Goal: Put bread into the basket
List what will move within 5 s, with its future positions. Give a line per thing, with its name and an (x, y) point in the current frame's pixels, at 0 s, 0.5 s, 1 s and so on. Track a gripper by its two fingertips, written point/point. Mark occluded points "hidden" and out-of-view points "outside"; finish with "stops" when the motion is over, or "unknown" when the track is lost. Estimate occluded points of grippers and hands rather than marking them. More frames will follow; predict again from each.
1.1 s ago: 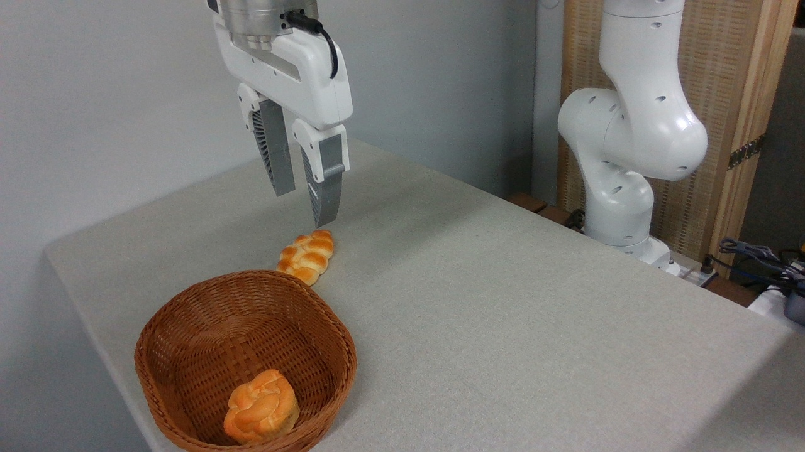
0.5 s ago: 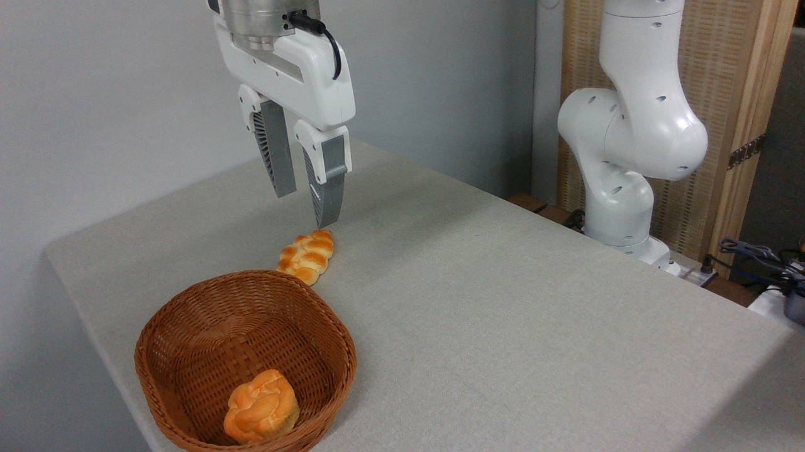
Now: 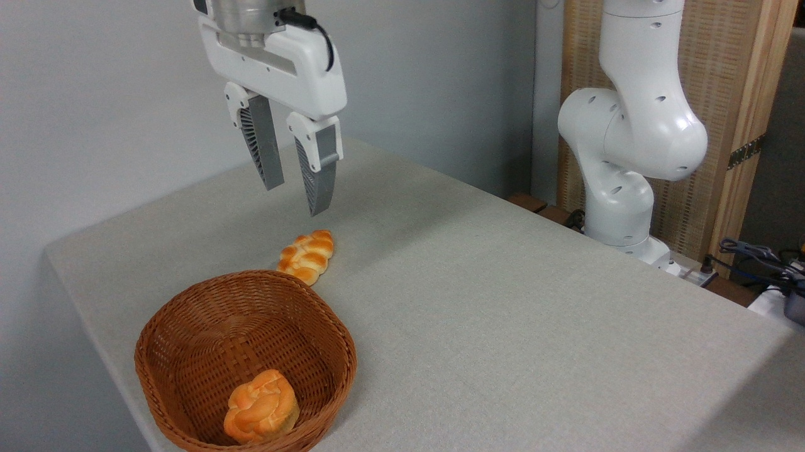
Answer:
long braided bread: (306, 259) (306, 259) (306, 259) (305, 259) (304, 259) (305, 259) (296, 256) (269, 253) (239, 290) (224, 304) (229, 316)
robot gripper: (274, 187)/(320, 213) (267, 213)/(310, 231) (273, 242)/(317, 255) (276, 251)/(320, 264) (284, 257)/(325, 270) (285, 255)/(321, 268) (278, 247)/(305, 263) (255, 238)/(279, 258) (225, 273)/(249, 295) (210, 286)/(237, 312) (212, 265)/(245, 292)

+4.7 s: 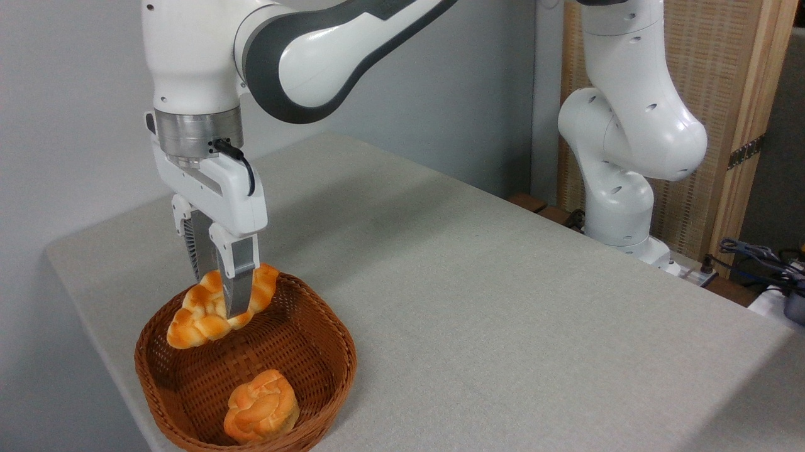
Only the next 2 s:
long braided bread: (223, 306) (233, 323) (244, 339) (253, 352) (253, 352)
robot gripper: (208, 288)/(238, 315) (214, 249)/(250, 277) (221, 211)/(263, 239) (238, 183)/(284, 211) (283, 192)/(327, 220)

